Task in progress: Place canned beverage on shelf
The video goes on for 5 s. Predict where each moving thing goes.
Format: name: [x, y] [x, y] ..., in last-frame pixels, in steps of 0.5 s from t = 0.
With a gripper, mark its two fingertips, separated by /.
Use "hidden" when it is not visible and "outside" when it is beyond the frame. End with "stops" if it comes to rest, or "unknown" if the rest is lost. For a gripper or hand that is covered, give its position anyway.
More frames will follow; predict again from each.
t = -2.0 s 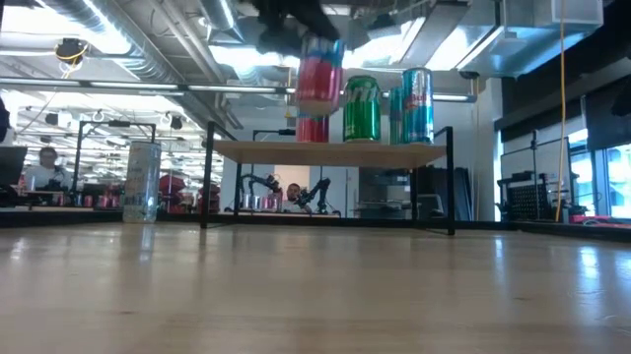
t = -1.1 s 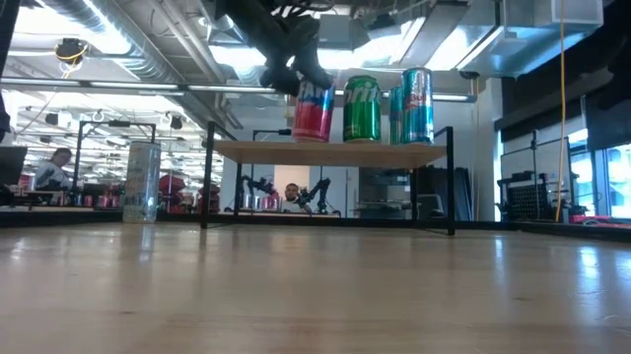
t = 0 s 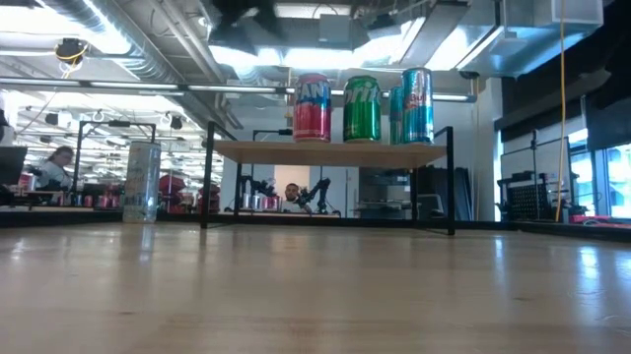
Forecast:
slim silver Celsius can: [142, 182] [142, 182] [142, 182] [142, 182] [142, 182] [144, 182] [143, 171] [174, 99] [196, 61] [214, 42] [200, 117]
robot's left gripper: [265, 56]/[287, 41] [174, 84]/[206, 83] [153, 104]/[187, 110] [136, 127]/[170, 138] [133, 145]/[166, 154] [131, 158]/[162, 165] [133, 153]/[150, 157] [159, 91]/[177, 89] [171, 40]/[189, 27] [186, 27]/[205, 8] [160, 119]/[180, 115]
robot's right gripper: [607, 76]/[595, 107] [597, 78]/[587, 104] [592, 79]/[584, 104] [591, 79]/[584, 103] [591, 79]/[584, 104] [591, 79]/[583, 103] [587, 78]/[580, 102] [576, 84]/[571, 103] [542, 50]/[535, 70] [473, 37]/[472, 45] [477, 59]/[476, 64]

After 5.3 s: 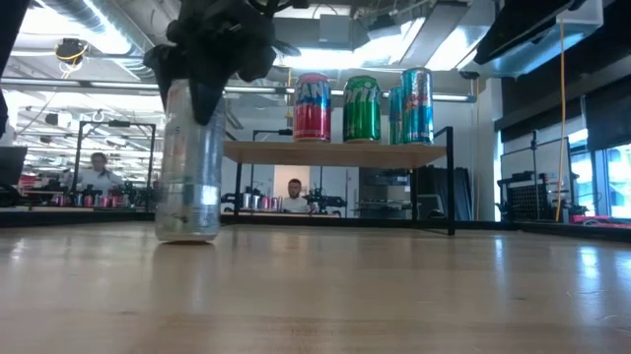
slim silver Celsius can: [191, 161] [194, 159] [194, 159] [194, 159] [194, 159] [194, 159] [198, 143] [208, 118] [240, 79] [256, 74] [262, 92]
robot's left gripper: [174, 131]/[196, 126] [167, 131]/[201, 122] [192, 82]/[207, 54] [216, 27]/outside [231, 38]/[214, 3] [219, 97]/[188, 70] [215, 129]/[190, 108] [227, 77]/[225, 56] [242, 28]/[251, 13] [252, 81]/[264, 72] [265, 86]/[278, 77]
robot's right gripper: [480, 60]/[478, 65] [479, 63]/[477, 67] [484, 66]/[482, 71] [496, 73]/[493, 78] [492, 70]/[489, 75] [492, 70]/[490, 75] [494, 70]/[492, 76] [495, 69]/[492, 74] [498, 57]/[495, 61] [505, 69]/[503, 72] [505, 75]/[504, 78]

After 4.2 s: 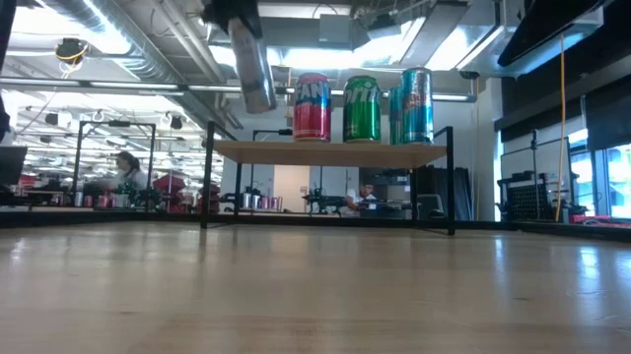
slim silver Celsius can: [252, 64] [258, 82] [264, 99] [268, 106] stops
robot's left gripper: [247, 46]/[257, 36] [256, 85]/[269, 77] [260, 93]/[273, 85] [264, 93]/[281, 82] [263, 75]/[280, 63] [254, 1]/outside outside outside outside stops
robot's right gripper: [503, 63]/[500, 67] [502, 71]/[501, 74] [505, 75]/[504, 78] [505, 75]/[504, 78] [505, 76]/[503, 79] [498, 69]/[497, 73] stops

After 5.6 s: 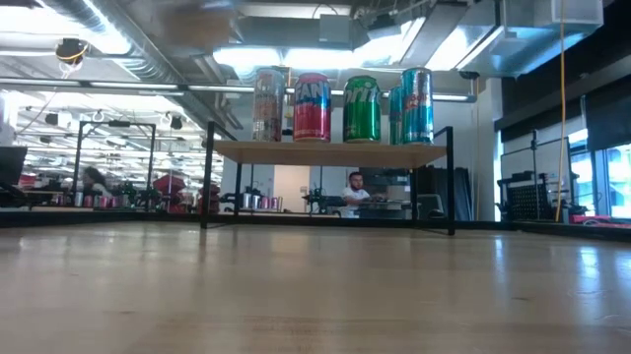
slim silver Celsius can: [181, 10] [241, 17] [273, 31] [266, 54] [259, 77] [263, 96] stops
robot's left gripper: outside outside outside [276, 20]/[276, 2] [262, 57]/[263, 48] [267, 80]/[268, 72] [269, 83]/[271, 73] [262, 57]/[262, 47] outside [222, 33]/[215, 0] [217, 76]/[204, 47]
robot's right gripper: outside [338, 22]/[338, 32] [317, 56]/[319, 65] [322, 72]/[324, 79] [333, 81]/[335, 88] [334, 83]/[337, 91] [334, 83]/[338, 92] [331, 75]/[334, 84] [365, 0]/[365, 12] [422, 13]/[420, 27] [440, 37]/[437, 49]

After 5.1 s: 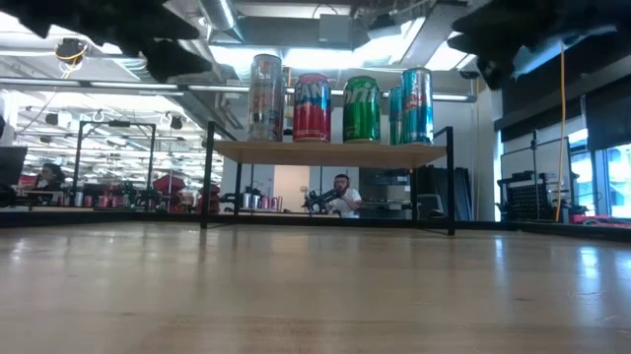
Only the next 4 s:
robot's left gripper: [213, 68]/[199, 39] [179, 62]/[153, 28] [167, 75]/[141, 40] [175, 102]/[161, 76] stops
robot's right gripper: [452, 33]/[447, 45] [496, 44]/[487, 55] [513, 47]/[503, 58] [515, 64]/[505, 73] [521, 120]/[511, 127] [522, 121]/[512, 129] [522, 114]/[512, 122] [525, 74]/[514, 84] [525, 75]/[514, 85]

